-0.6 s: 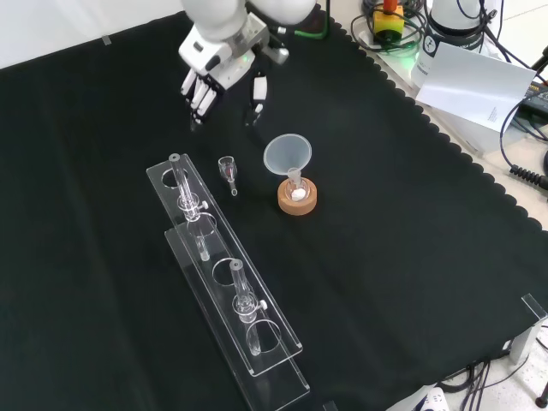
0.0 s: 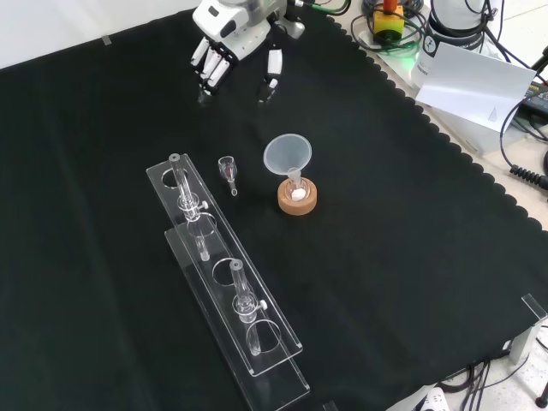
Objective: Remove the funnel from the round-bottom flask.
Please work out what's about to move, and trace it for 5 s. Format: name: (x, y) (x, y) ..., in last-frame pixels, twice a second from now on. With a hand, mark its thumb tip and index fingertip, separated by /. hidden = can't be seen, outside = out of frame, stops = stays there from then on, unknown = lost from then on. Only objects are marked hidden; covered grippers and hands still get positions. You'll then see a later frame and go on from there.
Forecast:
white five-fingered robot hand: (263, 100)/(204, 102) (287, 106)/(225, 114) (310, 111)/(246, 126) (325, 121)/(259, 142) (326, 134)/(258, 160) (325, 141)/(256, 167) (321, 145)/(253, 173) (320, 151)/(252, 178) (319, 154)/(254, 184) (319, 155)/(260, 185) (318, 151)/(263, 178)

